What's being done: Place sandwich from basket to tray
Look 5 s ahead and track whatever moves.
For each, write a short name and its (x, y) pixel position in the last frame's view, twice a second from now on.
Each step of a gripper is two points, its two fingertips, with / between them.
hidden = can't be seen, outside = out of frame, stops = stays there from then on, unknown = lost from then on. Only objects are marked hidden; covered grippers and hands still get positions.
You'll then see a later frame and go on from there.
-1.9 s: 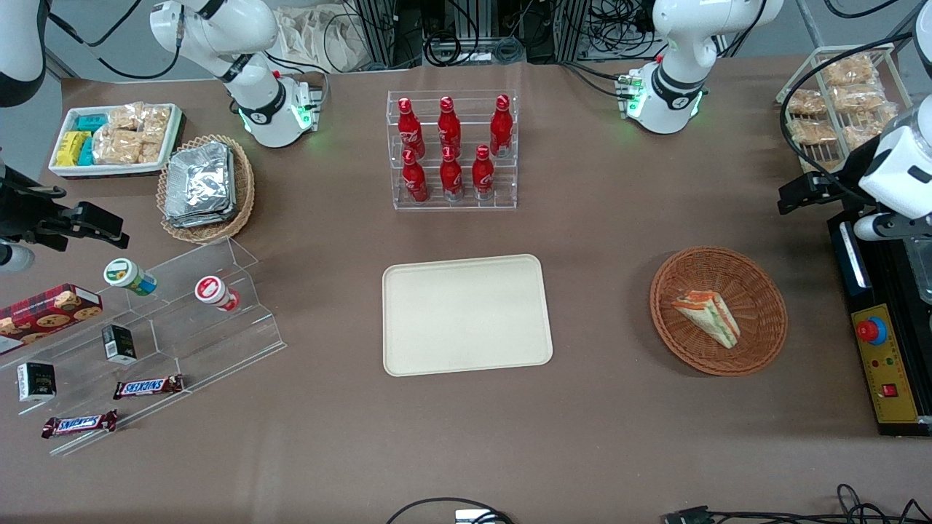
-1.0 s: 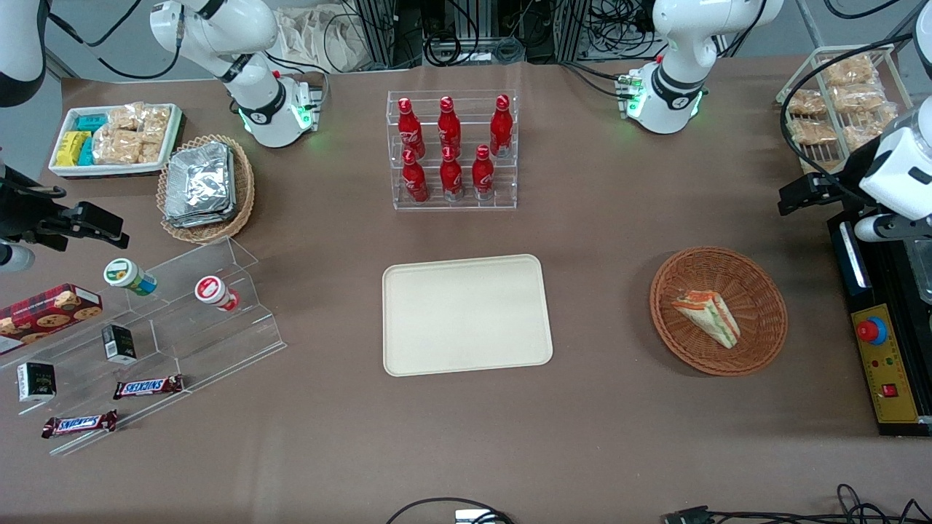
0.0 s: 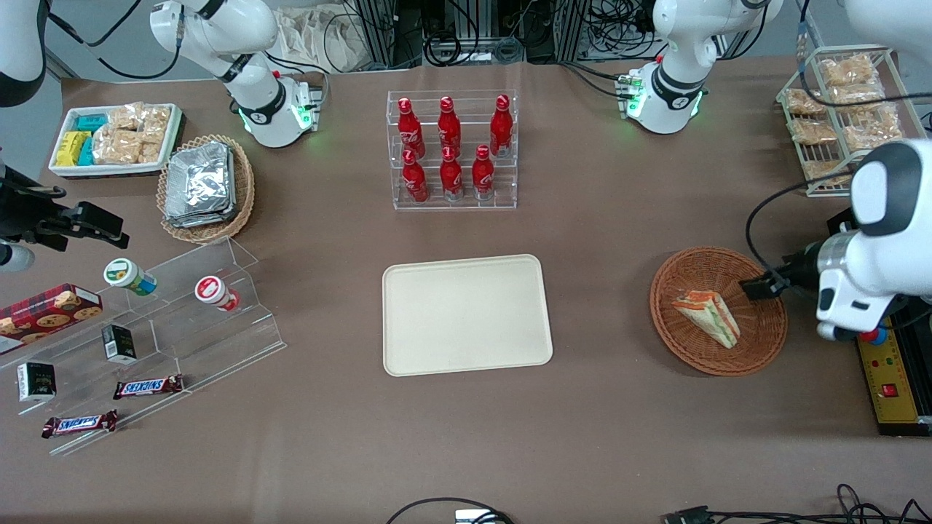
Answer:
wrapped triangular sandwich: (708, 316) (708, 316) (708, 316) (708, 316) (708, 316) (707, 315) (697, 299) (671, 283) (602, 271) (552, 276) (534, 286)
gripper: (744, 284)/(784, 260) (722, 315)/(757, 293) (705, 326)/(738, 304) (704, 329)/(733, 306) (691, 326)/(718, 303) (695, 319)/(708, 308) (709, 307)/(723, 298) (659, 287)/(677, 281) (587, 278)/(602, 274) (539, 271)/(554, 269) (518, 278)/(533, 277)

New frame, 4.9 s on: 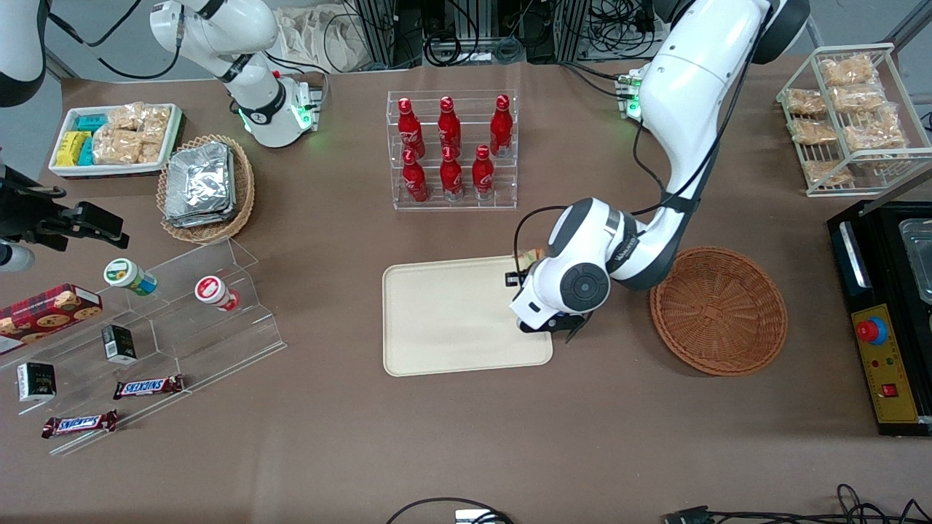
wrapped triangular sandwich: (536, 284) (527, 292) (523, 297) (517, 305) stops
gripper: (522, 276)/(536, 275) (514, 285)/(529, 284) (510, 296)/(525, 295) (501, 296)/(532, 296) (501, 308)/(539, 307) (590, 298)/(635, 291) (732, 240)/(788, 234) (757, 218)/(815, 212) (756, 214)/(814, 208) (772, 202)/(830, 197) (793, 191)/(849, 187)

